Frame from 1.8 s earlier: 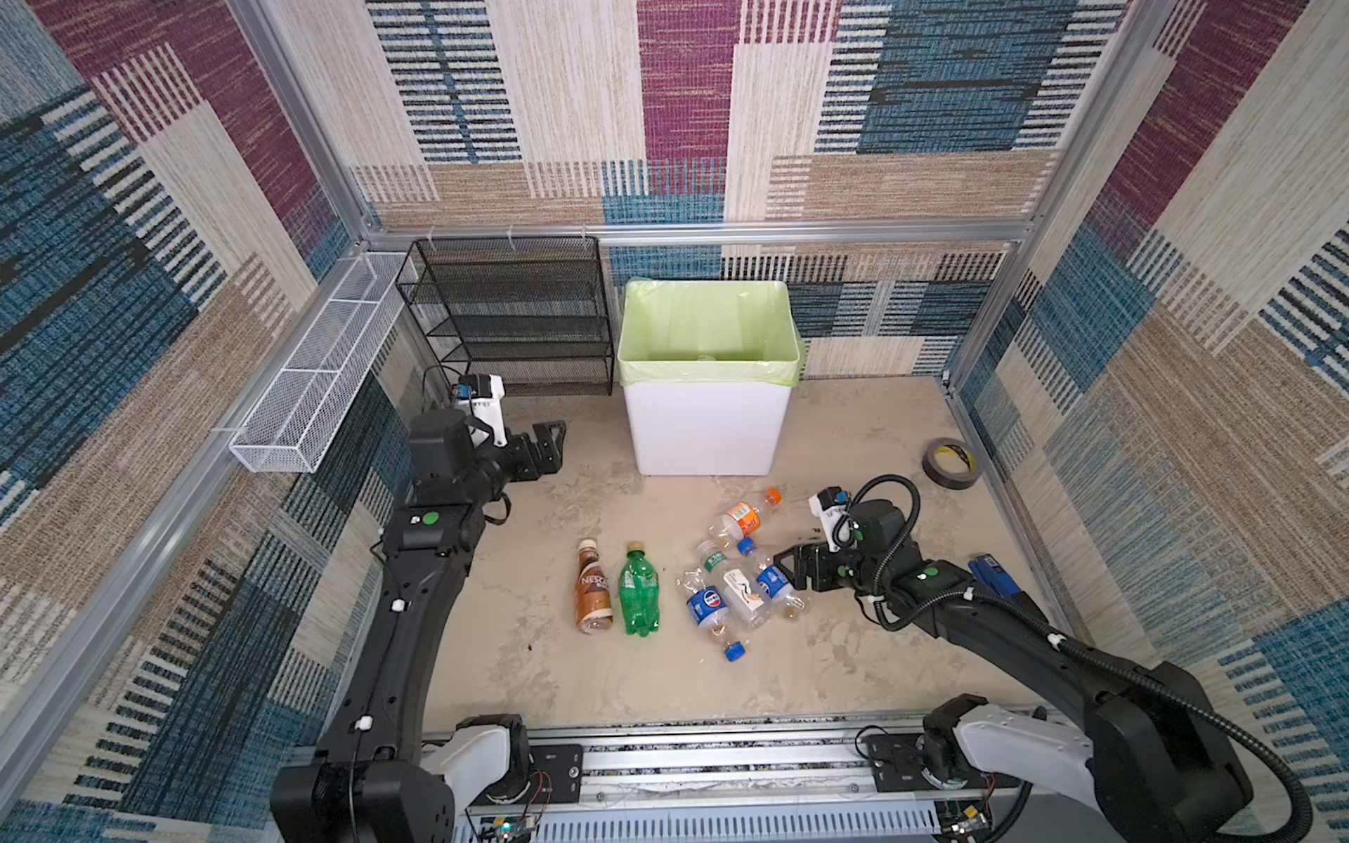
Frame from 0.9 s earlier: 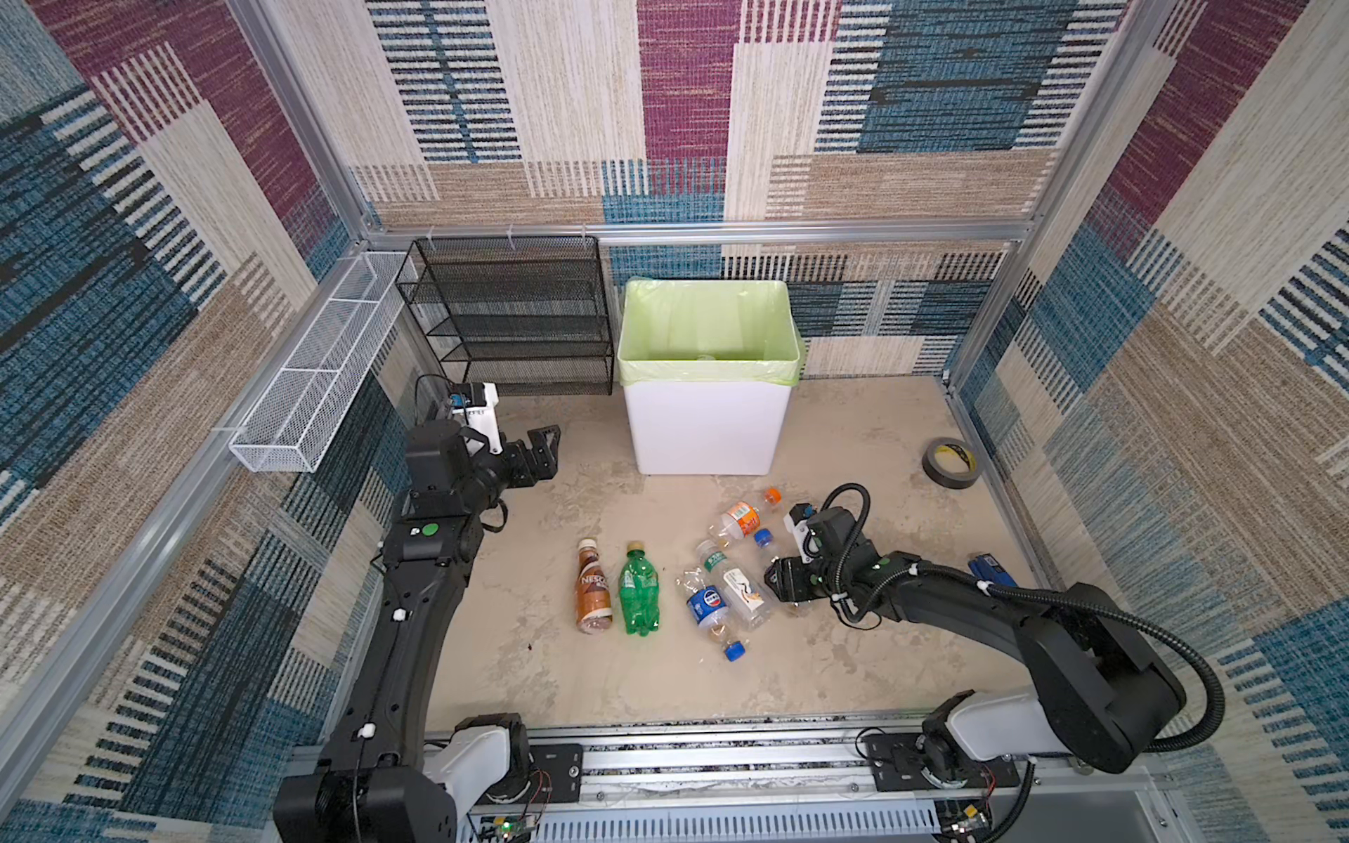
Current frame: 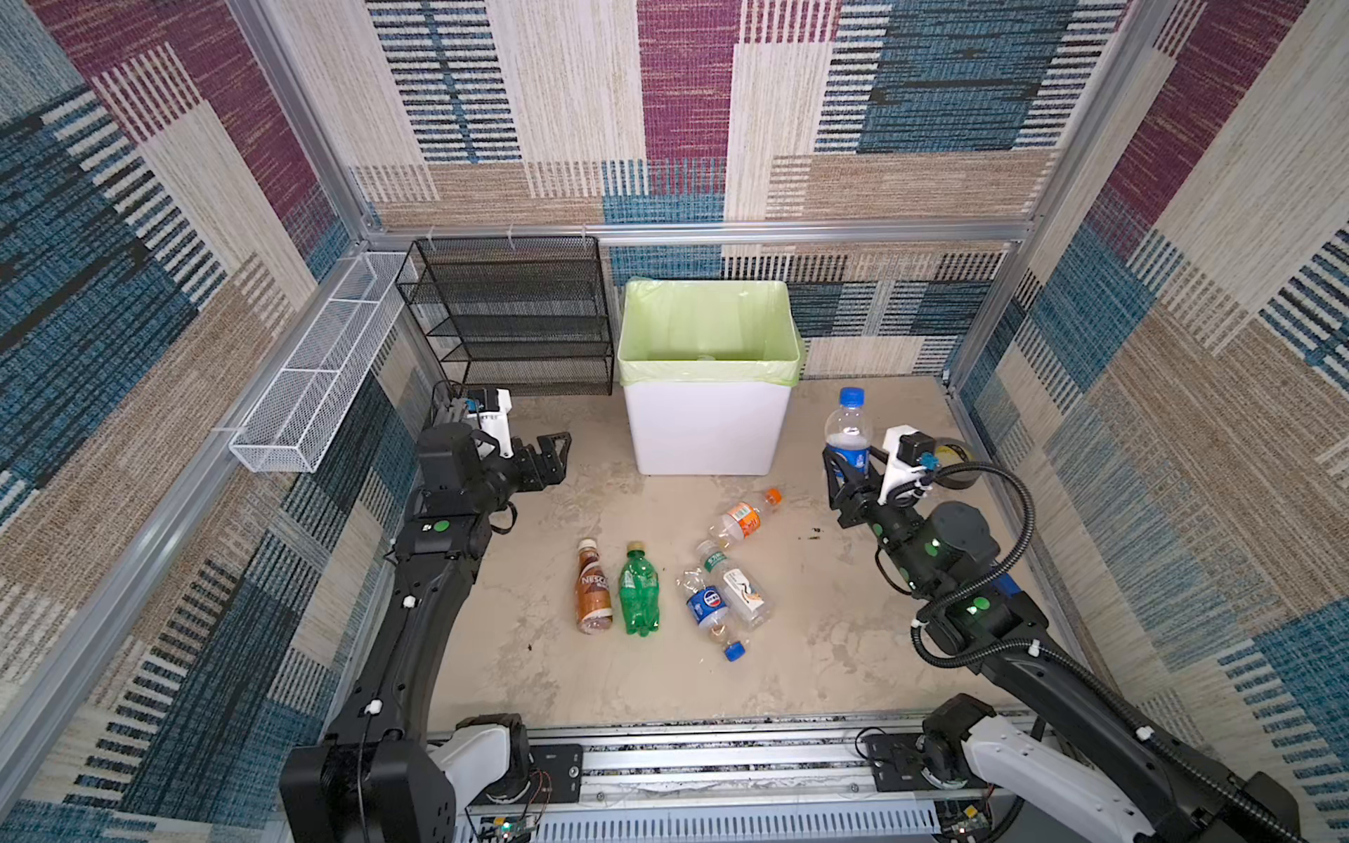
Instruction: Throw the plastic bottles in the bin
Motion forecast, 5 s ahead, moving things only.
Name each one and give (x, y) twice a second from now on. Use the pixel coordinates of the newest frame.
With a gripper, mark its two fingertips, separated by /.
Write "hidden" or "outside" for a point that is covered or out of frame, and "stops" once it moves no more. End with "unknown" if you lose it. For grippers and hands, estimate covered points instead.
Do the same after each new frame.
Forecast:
blue-capped Pepsi bottle: (849, 443) (953, 405) (894, 221) (653, 350) stops
brown coffee bottle: (592, 588) (592, 588) (592, 588) (592, 588) (592, 588) (592, 588) (592, 583) (587, 548) (561, 482) (551, 407) (599, 252)
left gripper: (569, 434)/(565, 474) (590, 443)/(582, 485) (590, 438)/(582, 485) (578, 504)/(575, 544) (597, 544)/(603, 580) (603, 561)/(607, 593) (601, 569)/(605, 599) (597, 551)/(603, 580) (553, 504)/(584, 501) (528, 419)/(578, 420) (572, 276)/(625, 275)
right gripper: (824, 451)/(868, 457) (911, 405)/(974, 428) (849, 234)/(919, 242) (744, 249)/(759, 303) (835, 320)/(837, 375) (864, 365)/(862, 417) (861, 396)/(859, 444) (852, 424)/(851, 467) (844, 437)/(848, 479) stops

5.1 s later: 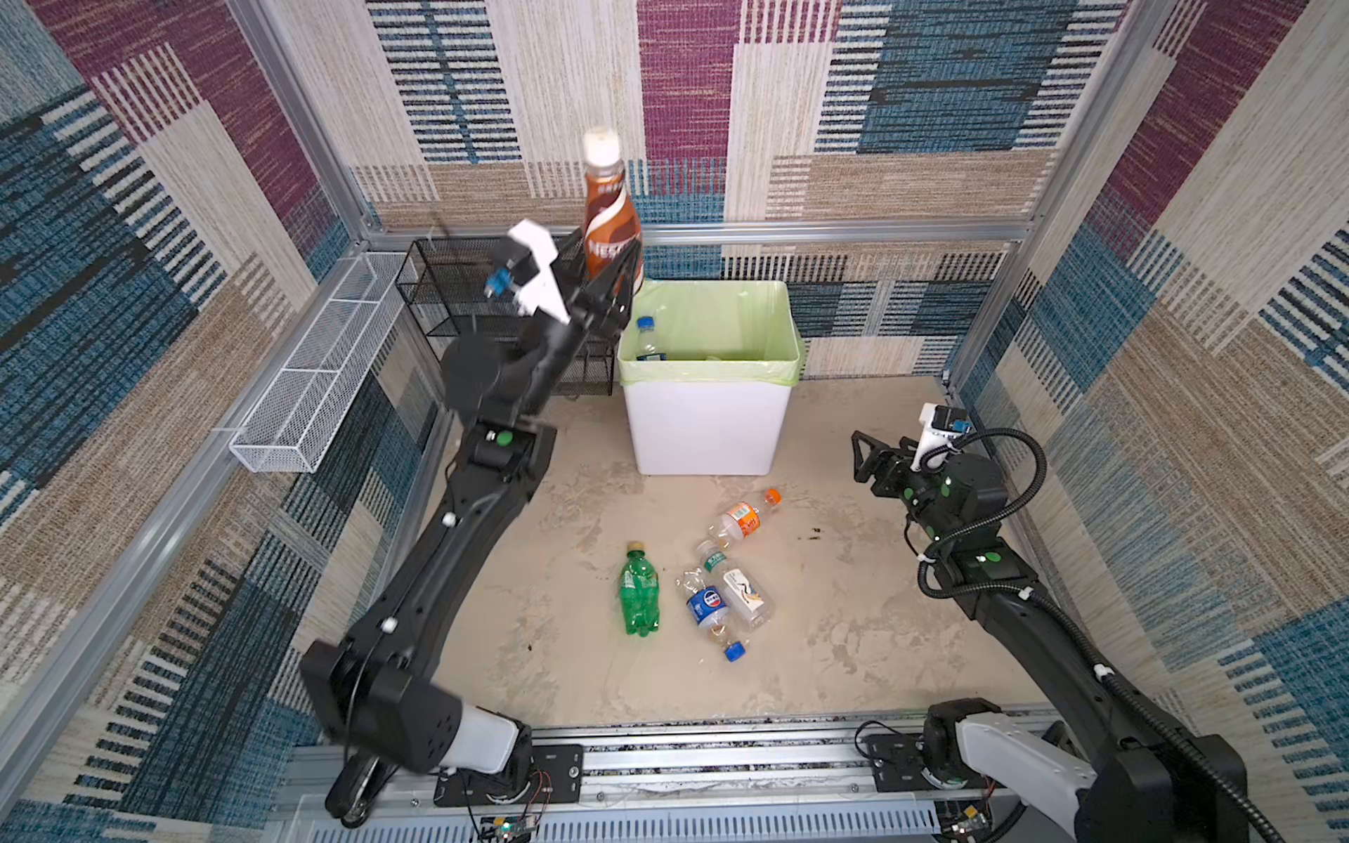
clear white-capped bottle: (738, 588) (738, 588) (738, 588) (738, 588) (737, 588) (734, 574) (746, 530) (789, 459) (874, 415) (972, 394) (790, 313)
orange-capped Fanta bottle: (742, 518) (742, 518) (742, 518) (742, 518) (742, 518) (743, 517) (744, 517) (749, 520) (760, 526) (774, 535) (796, 551)
left gripper: (584, 244)/(637, 242) (695, 277)/(672, 322) (632, 350)/(616, 397) (578, 424)/(572, 462) stops
right gripper: (856, 432)/(856, 478) (850, 450)/(855, 497) (784, 505)/(803, 542) (736, 561)/(760, 591) (727, 588)/(748, 617) (730, 580)/(752, 609) (741, 550)/(768, 583) (775, 481)/(814, 504) (846, 430)/(896, 446) (927, 403)/(986, 428) (812, 279)/(845, 323)

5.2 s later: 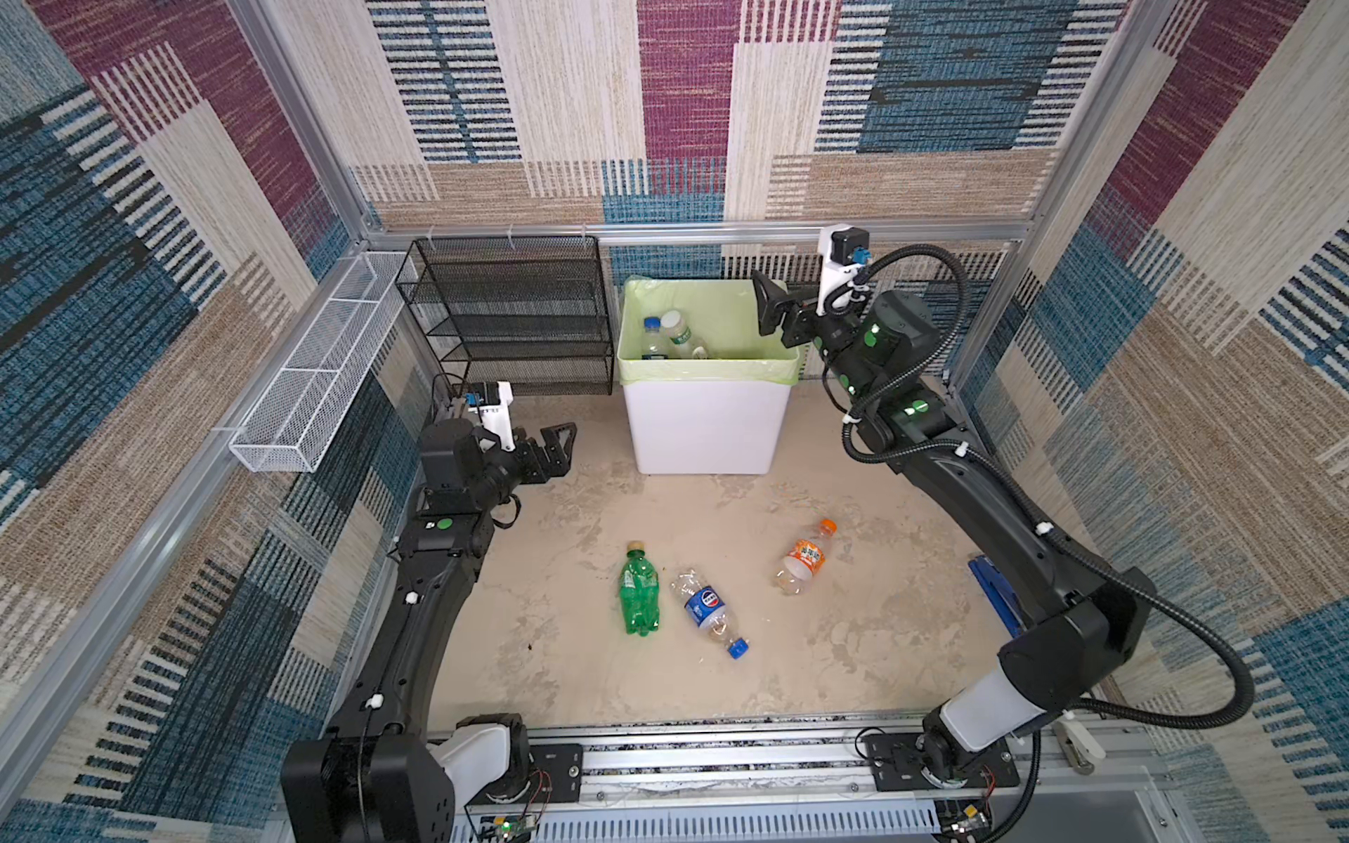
orange-capped Fanta bottle: (805, 556) (823, 569) (840, 581) (854, 591) (858, 591) (858, 570) (854, 501) (872, 409) (923, 342) (849, 321) hidden
left gripper: (575, 424)/(569, 466) (577, 425)/(570, 467) (579, 427)/(571, 468) (580, 428)/(571, 468) (580, 428)/(571, 468) (580, 427)/(571, 468) (581, 427)/(572, 469) (583, 428)/(573, 470) (585, 428)/(574, 471) (586, 442)/(575, 487) (597, 495)/(587, 539)
right gripper: (752, 272)/(763, 331) (796, 394)/(799, 440) (840, 516)/(835, 549) (854, 565)/(843, 592) (851, 566)/(840, 593) (850, 556)/(842, 585) (841, 502)/(856, 523) (851, 423)/(898, 429) (894, 362)/(954, 368) (848, 301)/(891, 333) (775, 279)/(785, 336)

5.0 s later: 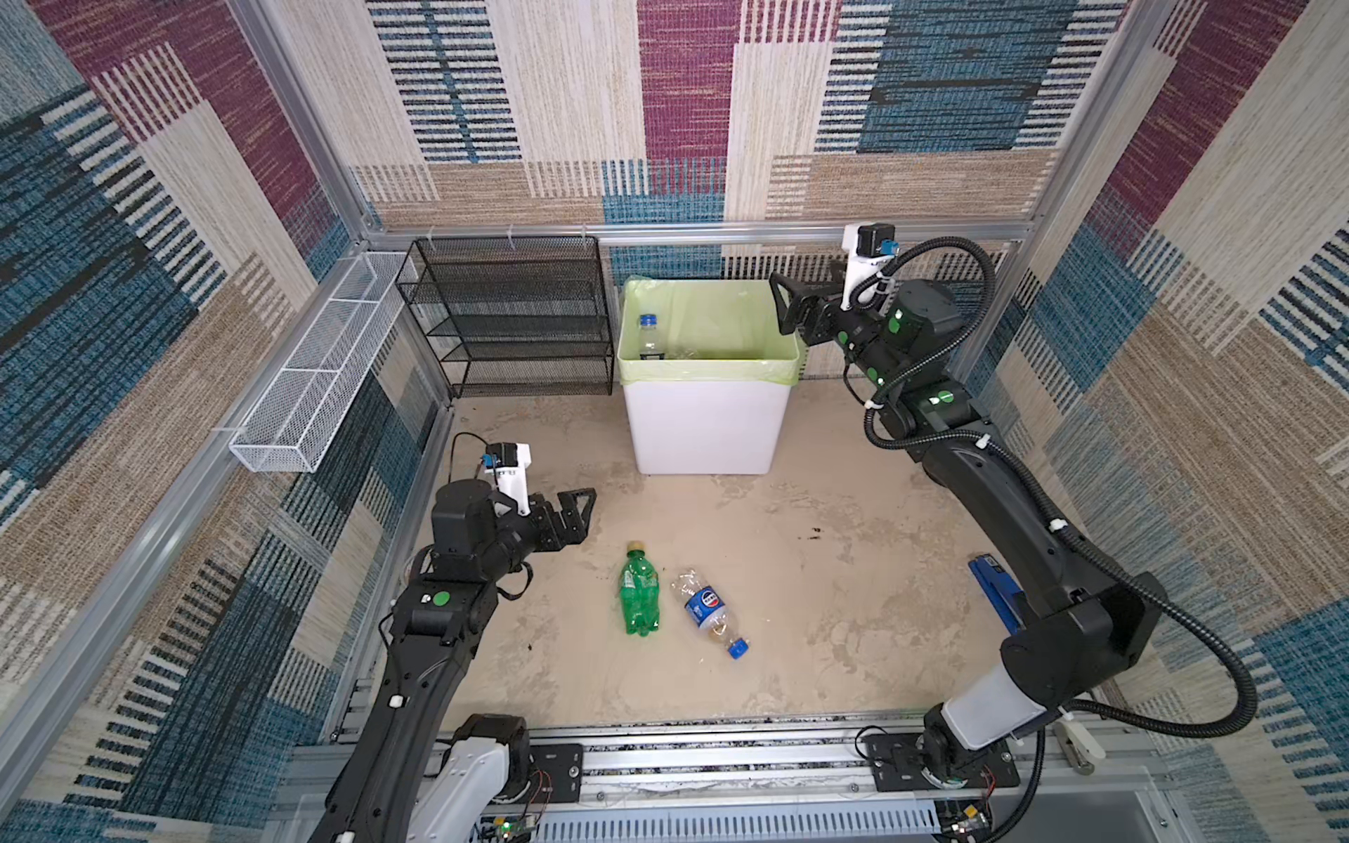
left gripper: (594, 491)/(584, 535) (629, 549)/(627, 587) (647, 573)/(649, 605) (642, 563)/(644, 596) (638, 553)/(638, 588) (636, 534)/(638, 571) (644, 534)/(647, 570) (645, 536)/(648, 572) (639, 525)/(641, 560) (644, 531)/(646, 567) (661, 542)/(660, 580)
right gripper: (771, 274)/(782, 331) (825, 349)/(824, 404) (858, 409)/(851, 457) (864, 419)/(857, 467) (871, 429)/(863, 476) (878, 433)/(867, 480) (875, 433)/(863, 479) (875, 435)/(863, 482) (863, 447)/(856, 491) (849, 456)/(845, 497) (843, 457)/(840, 497)

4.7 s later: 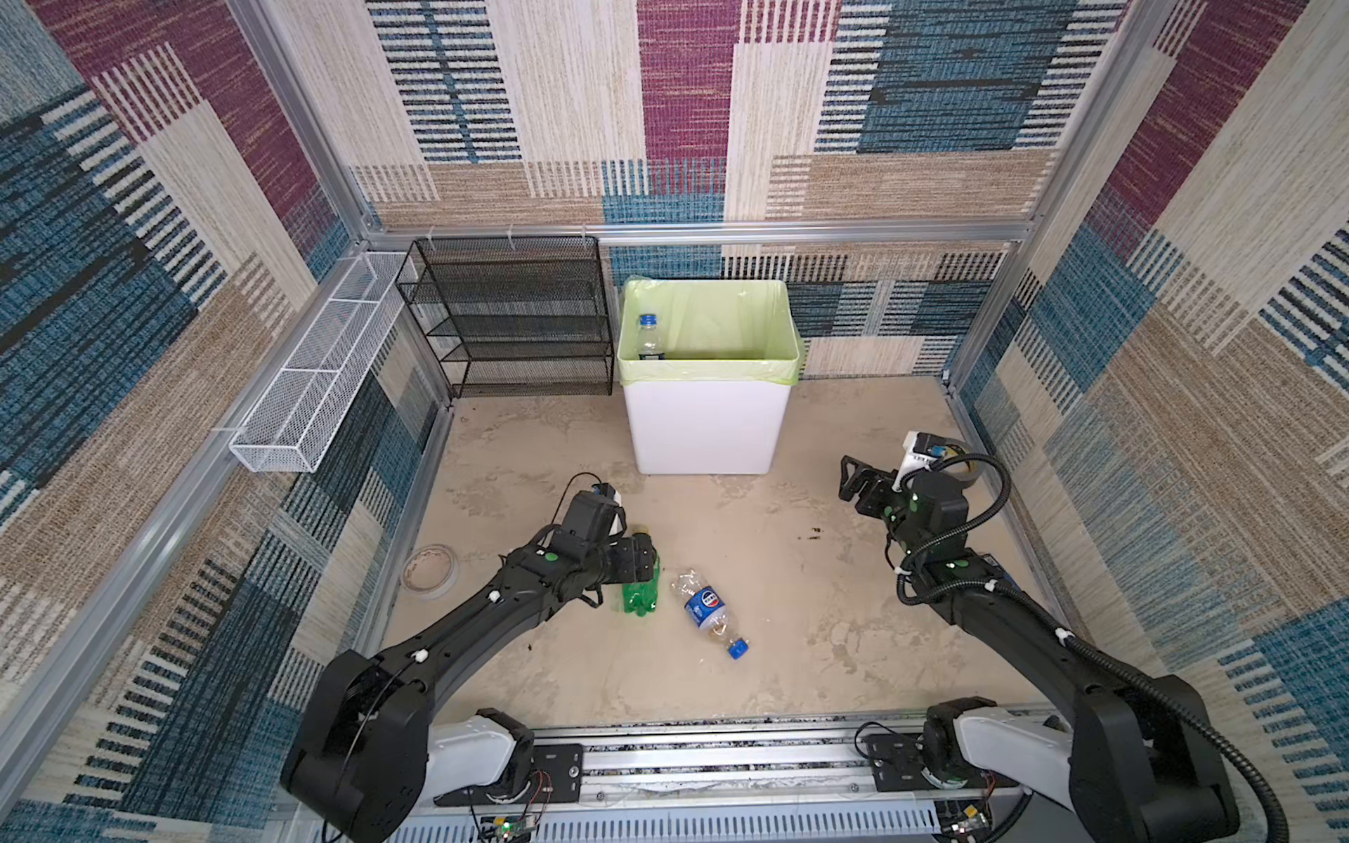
green soda bottle: (641, 573) (639, 573) (639, 573) (626, 571) (607, 524) (571, 480) (584, 380) (679, 346) hidden hidden hidden
left gripper: (649, 537)/(651, 575) (668, 546)/(666, 584) (670, 548)/(666, 586) (651, 550)/(650, 588) (600, 523)/(629, 527) (542, 478)/(595, 475) (552, 370)/(615, 374) (689, 268)/(683, 326) (623, 366)/(621, 413) (597, 431)/(594, 473) (602, 455)/(596, 497)
right gripper: (845, 457)/(841, 497) (841, 457)/(839, 497) (841, 462)/(837, 499) (843, 451)/(839, 491) (841, 447)/(837, 486) (841, 443)/(837, 481) (843, 443)/(841, 484) (831, 455)/(833, 497) (772, 504)/(791, 542) (726, 563)/(753, 596) (701, 609)/(726, 636)

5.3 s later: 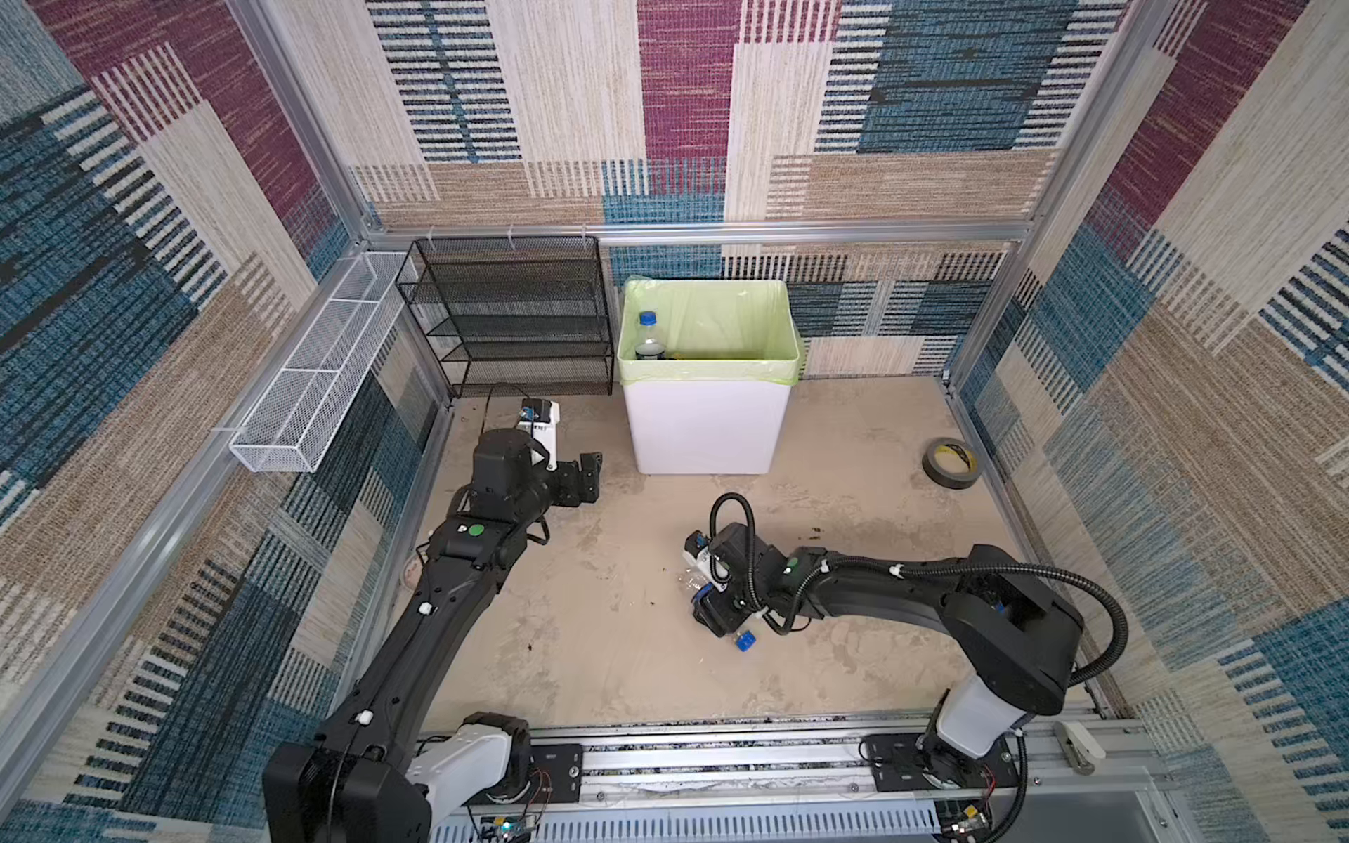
blue-capped Pepsi bottle: (715, 607) (719, 577) (755, 481) (868, 415) (944, 388) (715, 330) (718, 356) stops
left gripper: (601, 453)/(594, 497) (601, 453)/(594, 497) (603, 453)/(597, 497) (609, 459)/(599, 506) (618, 464)/(605, 512) (613, 457)/(603, 512) (601, 451)/(598, 504) (573, 475)/(582, 521) (547, 503)/(566, 544) stops
right gripper: (694, 609)/(719, 634) (696, 575)/(721, 603) (738, 476)/(763, 516) (845, 409)/(902, 419) (908, 379)/(970, 415) (742, 254)/(752, 313) (808, 303)/(813, 359) (868, 404)/(860, 451) (899, 482)/(881, 523) (889, 485)/(874, 527) (877, 481)/(866, 523)

